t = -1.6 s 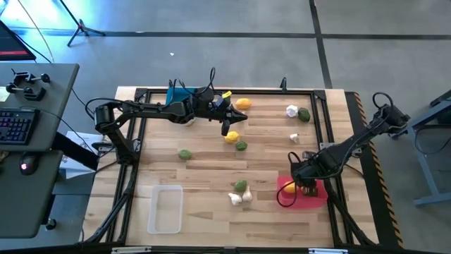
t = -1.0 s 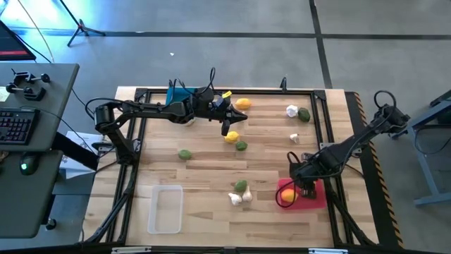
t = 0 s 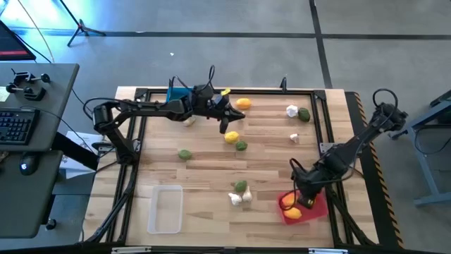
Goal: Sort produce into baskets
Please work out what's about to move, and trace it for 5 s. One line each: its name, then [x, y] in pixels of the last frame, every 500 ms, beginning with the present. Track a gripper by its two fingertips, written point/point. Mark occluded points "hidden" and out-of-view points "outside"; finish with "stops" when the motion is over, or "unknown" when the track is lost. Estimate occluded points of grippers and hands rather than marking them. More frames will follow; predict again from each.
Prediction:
red basket: [302, 205] [302, 206] [302, 206] [302, 206] [302, 206] [302, 206] [302, 206] [303, 206] [300, 202] [295, 196] [297, 198]
orange-yellow fruit: [309, 198] [309, 198] [309, 198] [309, 198] [309, 198] [309, 198] [309, 198] [309, 198] [305, 192] [297, 183] [298, 184]
robot's left gripper: [245, 116]/[245, 116] [241, 110]/[241, 110] stops
robot's right gripper: [304, 198]/[305, 198] [320, 219]/[320, 219] [327, 221]/[327, 221] [321, 209]/[321, 209] [313, 198]/[313, 198] [314, 187]/[314, 187] [317, 190]/[317, 190] [316, 190]/[316, 190] [309, 178]/[309, 178] [282, 175]/[282, 175] [279, 186]/[279, 186]

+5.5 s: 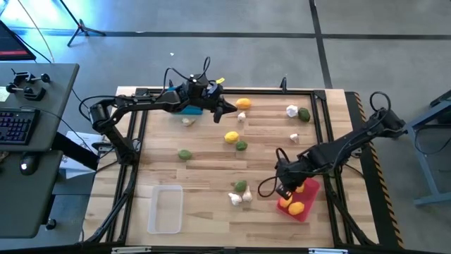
red basket: [298, 199] [295, 196] [292, 192] stops
orange-yellow fruit: [296, 208] [292, 206] [288, 203] stops
orange-yellow fruit: [285, 200] [282, 197] [279, 194] stops
orange-yellow fruit: [299, 186] [296, 183] [293, 181] stops
robot's left gripper: [237, 110]/[237, 110] [235, 109]/[235, 109] [234, 107]/[234, 107] [233, 103]/[233, 103] [231, 100]/[231, 100] [231, 100]/[231, 100] [228, 110]/[228, 110] [224, 132]/[225, 135] [224, 131]/[226, 140] [226, 135]/[229, 143] [229, 133]/[231, 141]
robot's right gripper: [286, 189]/[286, 189] [293, 185]/[293, 185] [285, 177]/[285, 177] [272, 177]/[272, 177] [280, 194]/[280, 194] [289, 197]/[289, 197] [279, 165]/[279, 165] [272, 139]/[272, 139] [272, 136]/[272, 136] [271, 135]/[271, 135] [271, 133]/[271, 133]

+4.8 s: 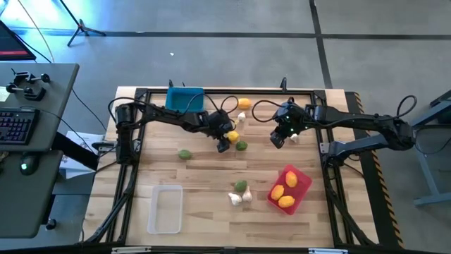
yellow lemon: [232, 137] [236, 132] [240, 127] [242, 119] [243, 112] [245, 110] [246, 111] [249, 108] [251, 108] [262, 117] [275, 128]
robot's left gripper: [229, 133]/[232, 142] [228, 136]/[229, 139] [236, 127]/[237, 131] [244, 115]/[242, 119] [244, 111]/[243, 114] [244, 110]/[243, 113] [246, 112]/[244, 115] [249, 109]/[247, 112] [250, 110]/[249, 114] [251, 110]/[249, 116] [250, 114]/[248, 121]
robot's right gripper: [272, 134]/[272, 134] [267, 130]/[267, 130] [253, 116]/[256, 113] [251, 101]/[254, 95] [261, 94]/[264, 88] [261, 96]/[261, 95] [257, 103]/[259, 94] [249, 106]/[252, 95] [248, 105]/[250, 100] [250, 103]/[252, 99] [268, 120]/[270, 115]

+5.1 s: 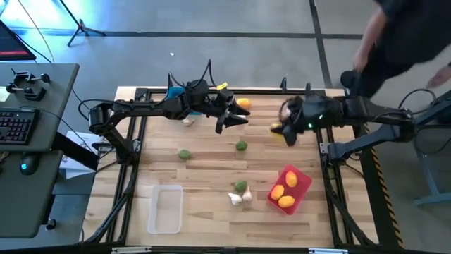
yellow lemon: [278, 130] [300, 172] [302, 180] [301, 182] [302, 184] [298, 185] stops
robot's left gripper: [250, 115]/[248, 122] [249, 112]/[248, 119] [249, 111]/[248, 119] [249, 110]/[248, 117] [249, 110]/[248, 117] [249, 110]/[248, 118] [248, 110]/[248, 117] [245, 112]/[245, 112] [237, 118]/[237, 118] stops
robot's right gripper: [274, 131]/[277, 127] [296, 171]/[301, 169] [297, 176]/[302, 175] [297, 178]/[303, 178] [298, 179]/[305, 180] [298, 176]/[308, 177] [280, 169]/[280, 169] [268, 151]/[268, 151] [258, 130]/[258, 130] [257, 106]/[257, 106] [248, 107]/[251, 101]

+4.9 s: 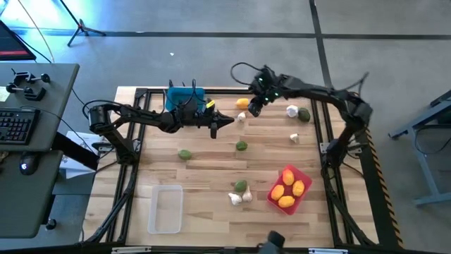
orange-yellow fruit: [243, 104] [243, 104] [243, 104] [246, 104] [258, 115] [276, 148] [288, 170] [288, 177] [288, 185] [288, 189] [288, 192]
robot's right gripper: [248, 107]/[251, 103] [244, 108]/[245, 98] [245, 113]/[246, 105] [249, 106]/[251, 102] [258, 121]/[262, 118] [281, 158]/[286, 156] [292, 178]/[297, 176] [297, 184]/[301, 181] [293, 190]/[298, 186] [292, 194]/[299, 187] [278, 181]/[279, 180]

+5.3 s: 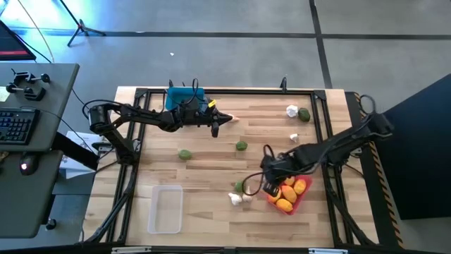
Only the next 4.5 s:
red basket: [289, 190] [294, 192] [298, 193] stops
orange-yellow fruit: [284, 205] [291, 207] [299, 209] stops
orange-yellow fruit: [275, 194] [281, 198] [287, 202] stops
orange-yellow fruit: [288, 193] [294, 195] [299, 196] stops
robot's left gripper: [233, 118]/[233, 118] [233, 121]/[233, 121] [233, 121]/[233, 121] [233, 121]/[233, 121] [233, 123]/[233, 123] [233, 123]/[233, 123] [231, 124]/[231, 124] [198, 127]/[201, 131] [186, 114]/[190, 124] [185, 117]/[190, 126]
robot's right gripper: [268, 180]/[268, 179] [271, 187]/[271, 187] [283, 193]/[283, 193] [280, 196]/[280, 196] [278, 183]/[278, 183] [275, 154]/[275, 154] [278, 142]/[278, 142] [270, 138]/[270, 138] [272, 135]/[272, 135] [274, 137]/[274, 137]

